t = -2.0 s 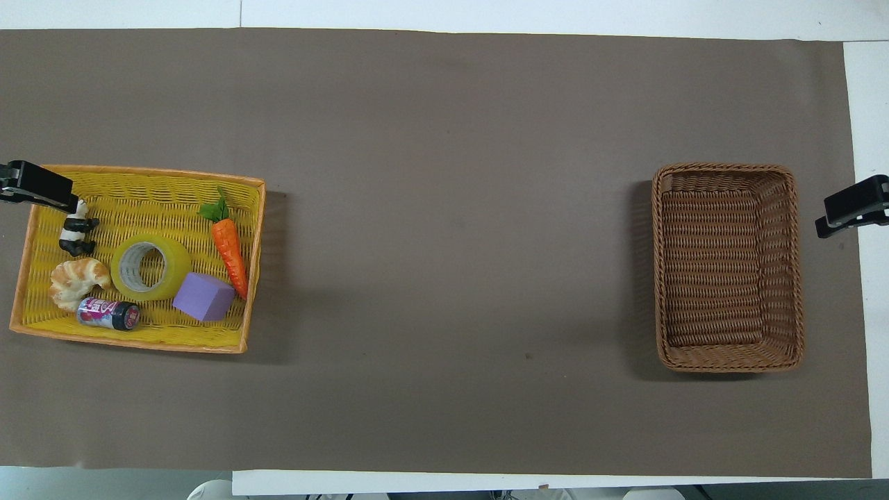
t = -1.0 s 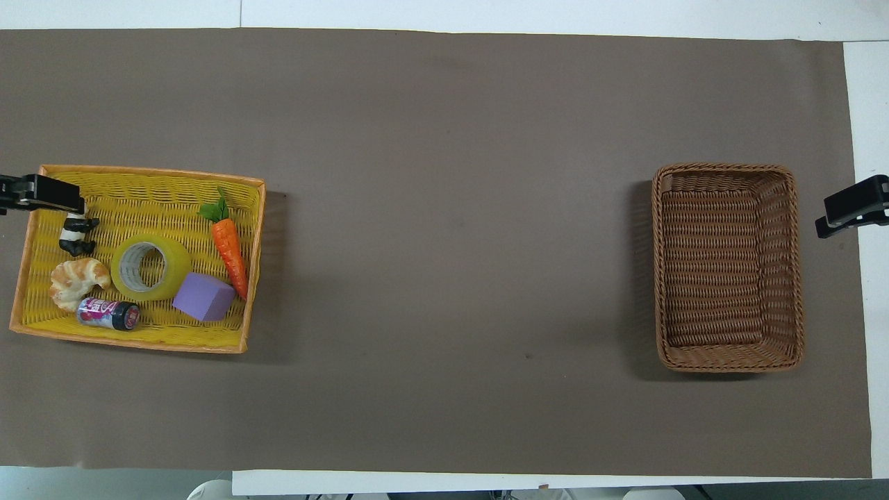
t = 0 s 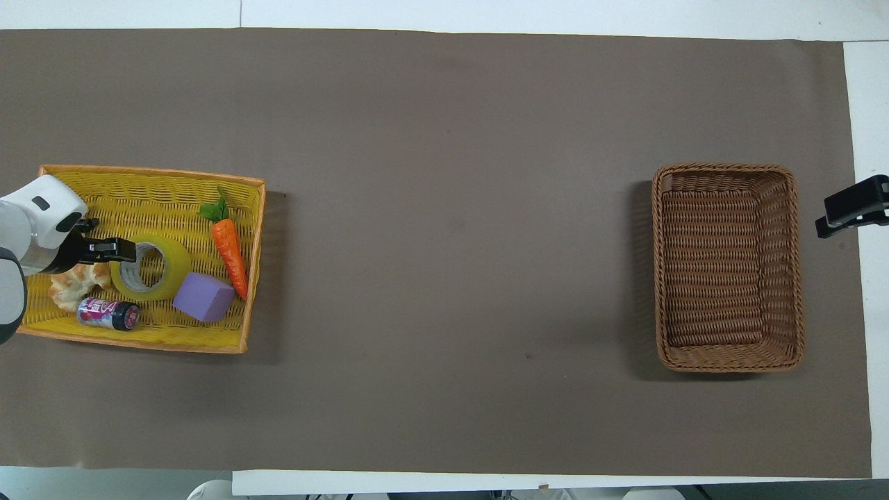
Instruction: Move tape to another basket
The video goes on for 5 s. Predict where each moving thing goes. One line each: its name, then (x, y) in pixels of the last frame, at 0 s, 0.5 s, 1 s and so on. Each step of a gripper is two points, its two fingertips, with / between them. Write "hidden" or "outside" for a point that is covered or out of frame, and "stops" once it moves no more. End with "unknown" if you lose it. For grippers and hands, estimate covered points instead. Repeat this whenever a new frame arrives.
yellow tape roll: (151, 267) (151, 267) (151, 267) (151, 267) (151, 262) (187, 197) (383, 224) (413, 226) stops
robot's left gripper: (128, 253)/(86, 256) (132, 253)/(94, 256) (138, 258)/(101, 261) (149, 264)/(115, 267) (138, 264)/(126, 264) (154, 194)/(141, 194) (375, 230)/(361, 231) (390, 230)/(377, 232) stops
robot's right gripper: outside/(823, 229) outside/(823, 229) outside/(823, 229) outside/(823, 229) outside/(823, 229) outside/(823, 229) outside/(823, 229) (851, 220)/(786, 230) (660, 198)/(629, 192) (509, 214)/(488, 193) (478, 226)/(453, 207)

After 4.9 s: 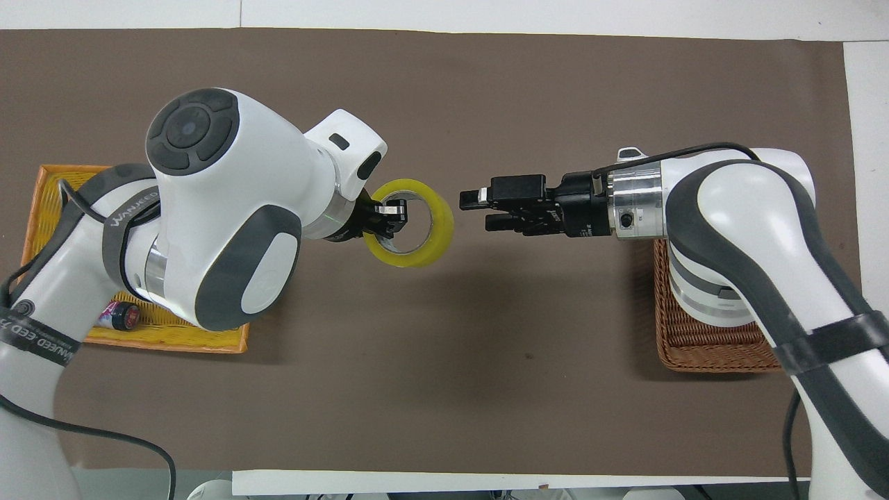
yellow tape roll: (408, 224) (408, 224) (408, 224) (408, 224) (407, 225) (406, 227) (406, 227) (407, 226) (456, 216) (626, 222) (743, 250)
robot's left gripper: (386, 228)/(373, 230) (386, 229)/(373, 230) (386, 229)/(373, 231) (386, 228)/(372, 230) (386, 229)/(372, 231) (384, 233)/(371, 235) (385, 227)/(368, 229) (278, 167)/(216, 183) (44, 189)/outside (25, 193)/outside (26, 193)/outside
robot's right gripper: (485, 222)/(462, 202) (468, 229)/(442, 215) (457, 231)/(429, 218) (456, 232)/(428, 218) (448, 234)/(421, 222) (437, 233)/(420, 225) (438, 232)/(421, 224) (439, 232)/(422, 224) (465, 224)/(451, 216) (648, 217)/(645, 209) (796, 255)/(799, 253)

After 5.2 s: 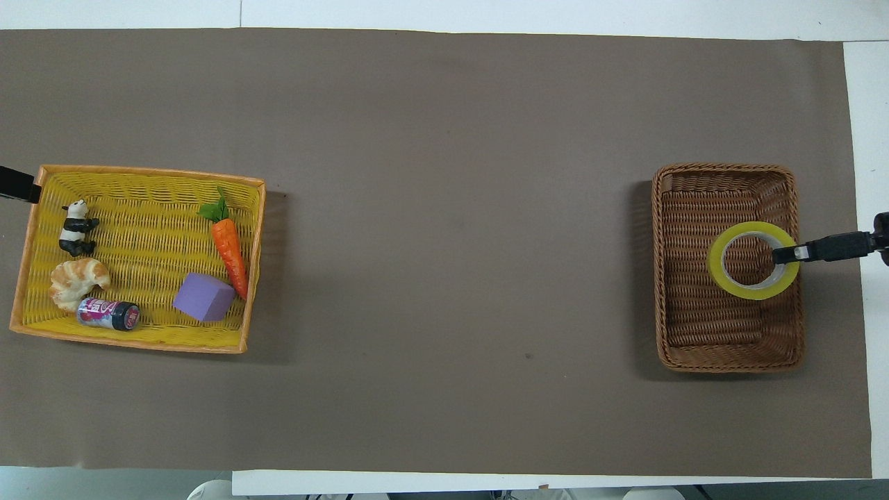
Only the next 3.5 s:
yellow tape roll: (753, 260) (723, 264) (714, 266) (729, 261) (734, 254) stops
robot's left gripper: (27, 193)/outside (22, 194)/outside (16, 197)/outside (24, 197)/outside (29, 202)/outside (42, 206)/outside stops
robot's right gripper: (773, 258)/(774, 257) (744, 261)/(741, 260) (730, 265)/(726, 267) (766, 245)/(750, 258) (828, 202)/(791, 229) (877, 209)/(808, 223) outside/(849, 231) outside/(853, 224)

